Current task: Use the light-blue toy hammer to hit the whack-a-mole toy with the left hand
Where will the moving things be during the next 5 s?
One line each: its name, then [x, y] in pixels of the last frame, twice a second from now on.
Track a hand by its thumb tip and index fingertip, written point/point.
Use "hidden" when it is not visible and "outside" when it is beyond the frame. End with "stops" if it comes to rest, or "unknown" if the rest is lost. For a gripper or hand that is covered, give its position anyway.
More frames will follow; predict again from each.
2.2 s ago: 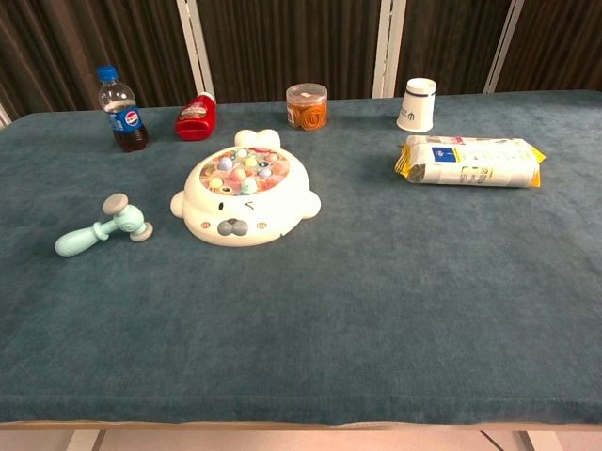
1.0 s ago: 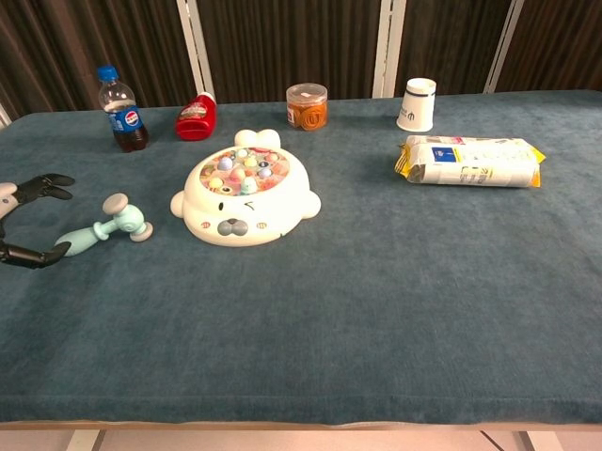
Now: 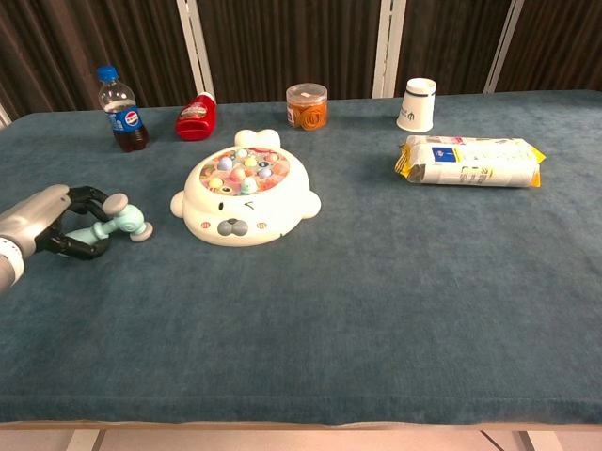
light-blue toy hammer: [107, 227] [107, 227] [107, 227] [107, 227] [107, 227] [106, 227] [102, 230] [95, 214] [111, 170] [136, 124] [192, 135]
left robot hand: [107, 242]/[115, 206] [116, 239]/[118, 203] [117, 235]/[118, 204] [115, 232]/[113, 210] [116, 233]/[113, 211] [116, 233]/[112, 212] [111, 234]/[107, 214] [105, 218]/[101, 197] [121, 174]/[114, 154] [145, 128]/[135, 110] [200, 141]/[192, 122]

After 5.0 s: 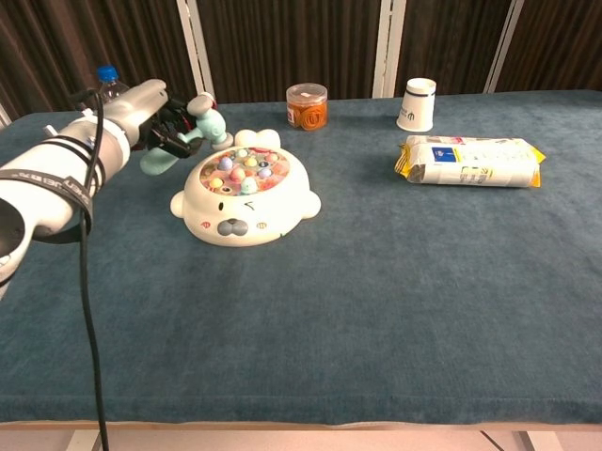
light-blue toy hammer: [192, 135] [215, 144] [219, 151] [216, 158] [204, 142] [197, 143] [202, 144] [193, 139] [127, 176] [105, 212] [103, 227]
left robot hand: [200, 141]/[192, 122] [224, 148]/[217, 129] [227, 157]/[222, 137] [225, 164]/[220, 144] [213, 147]/[207, 127] [206, 147]/[200, 128] [211, 149]/[205, 129] [202, 144]/[196, 123] [137, 182]/[129, 160] [116, 218]/[108, 196] [113, 232]/[107, 211]

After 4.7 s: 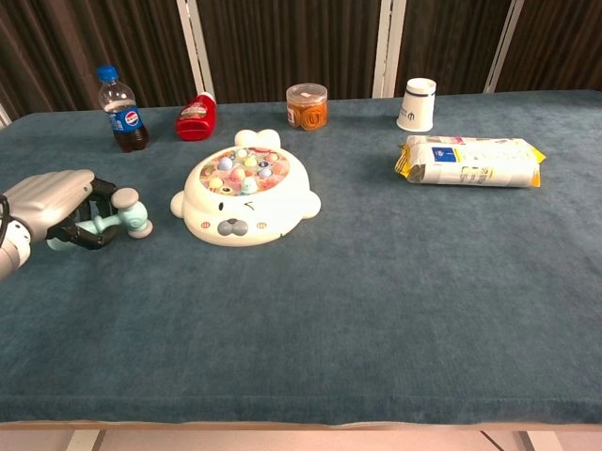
light-blue toy hammer: [106, 222] [102, 229] [101, 234] [99, 236] stops
left robot hand: [118, 227]/[110, 206] [112, 235]/[106, 213] [112, 239]/[107, 216] [111, 242]/[112, 213] [109, 243]/[122, 202] [108, 242]/[127, 193] [106, 243]/[126, 191] [108, 263]/[127, 195] [107, 254]/[124, 186] [49, 221]/[68, 135] outside

